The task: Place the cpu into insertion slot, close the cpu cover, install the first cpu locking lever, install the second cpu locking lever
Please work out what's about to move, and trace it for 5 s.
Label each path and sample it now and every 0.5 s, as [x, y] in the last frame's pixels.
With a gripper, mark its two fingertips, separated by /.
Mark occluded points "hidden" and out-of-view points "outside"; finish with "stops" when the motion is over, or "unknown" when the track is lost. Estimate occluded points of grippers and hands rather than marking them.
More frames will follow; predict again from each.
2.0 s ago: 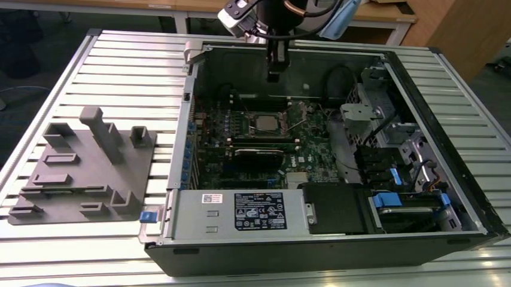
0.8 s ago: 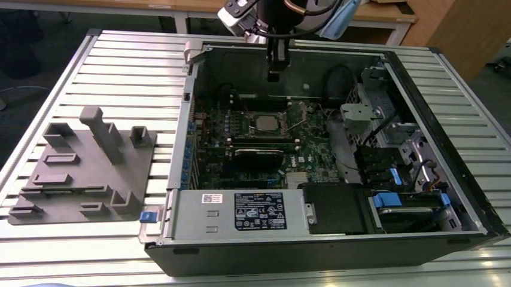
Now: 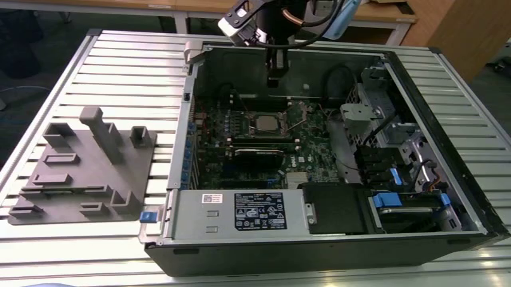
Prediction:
gripper: [272, 93]/[272, 93] [272, 93]/[272, 93] [272, 94]/[272, 94] [271, 97]/[271, 97] [271, 100]/[271, 100] [270, 103]/[270, 103] [270, 105]/[270, 104] [271, 106]/[271, 106] [273, 108]/[273, 108] [272, 111]/[272, 111] [272, 113]/[272, 113]

